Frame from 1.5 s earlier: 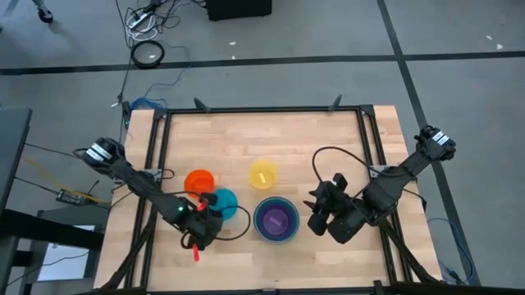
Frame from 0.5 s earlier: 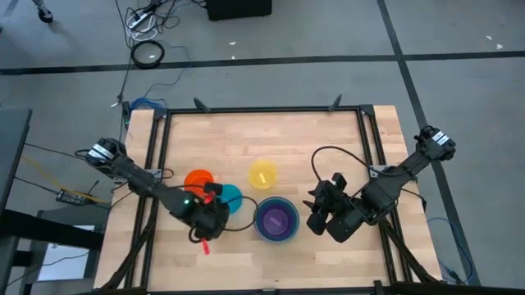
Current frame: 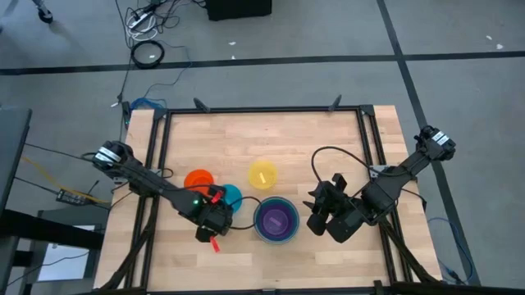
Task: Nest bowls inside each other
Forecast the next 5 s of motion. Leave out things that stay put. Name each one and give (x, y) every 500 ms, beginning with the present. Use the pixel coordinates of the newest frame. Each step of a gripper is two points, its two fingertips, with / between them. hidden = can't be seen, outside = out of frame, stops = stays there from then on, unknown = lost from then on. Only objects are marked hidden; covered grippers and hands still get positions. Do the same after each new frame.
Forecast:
blue bowl: (227, 199) (246, 204) (265, 209) (272, 214) (277, 218) stops
orange bowl: (199, 184) (199, 184) (199, 184) (199, 184) (199, 184) (199, 184) (199, 184) (214, 184) (239, 185) (265, 203) (276, 217)
robot's left gripper: (221, 209)/(219, 217) (226, 216)/(226, 217) (262, 226)/(262, 226) (270, 227)/(270, 227) (269, 231)/(268, 238) (215, 199)/(214, 206) (197, 196)/(197, 202) (197, 198)/(197, 201) (231, 200)/(231, 200) (265, 222)/(265, 222) (271, 230)/(270, 235)
robot's right gripper: (304, 202)/(309, 194) (304, 201)/(308, 194) (304, 200)/(309, 192) (305, 200)/(309, 193) (305, 200)/(309, 193) (305, 201)/(309, 193) (305, 201)/(309, 193) (304, 200)/(309, 192) (305, 195)/(310, 187) (311, 192)/(317, 185) (313, 193)/(318, 186)

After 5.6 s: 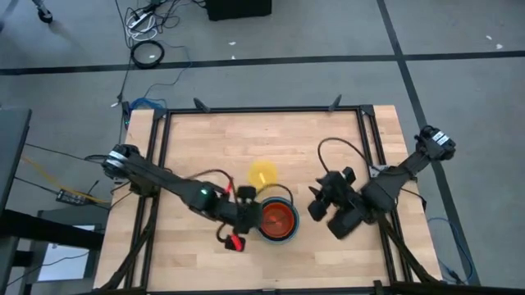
yellow bowl: (262, 175) (262, 175) (262, 175) (271, 192) (281, 209) (280, 218) (276, 220) stops
robot's left gripper: (258, 220)/(256, 226) (233, 181)/(234, 188) (229, 181)/(229, 187) (229, 181)/(229, 187) (228, 180)/(228, 186) (230, 181)/(230, 188) (229, 183)/(229, 189) (228, 186)/(228, 192) (240, 141)/(240, 148) (178, 142)/(177, 148) (199, 165)/(198, 170)
robot's right gripper: (310, 187)/(316, 181) (276, 163)/(281, 158) (270, 169)/(275, 164) (271, 167)/(271, 166) (278, 172)/(278, 172) (286, 207)/(286, 207) (285, 206)/(290, 200) (281, 213)/(283, 203) (295, 156)/(289, 145) (352, 166)/(346, 155) (329, 179)/(325, 170)

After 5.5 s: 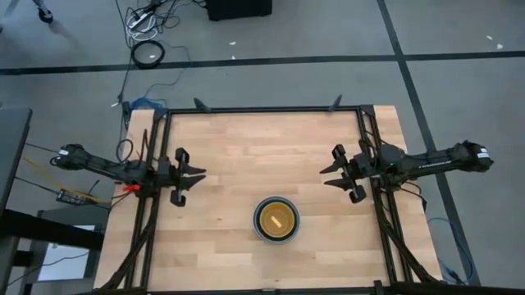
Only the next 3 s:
robot's left gripper: (206, 173)/(205, 177) (207, 160)/(208, 164) (210, 161)/(210, 166) (211, 168)/(212, 172) stops
robot's right gripper: (324, 182)/(321, 173) (319, 173)/(317, 164) (322, 176)/(319, 167) (316, 181)/(315, 173) stops

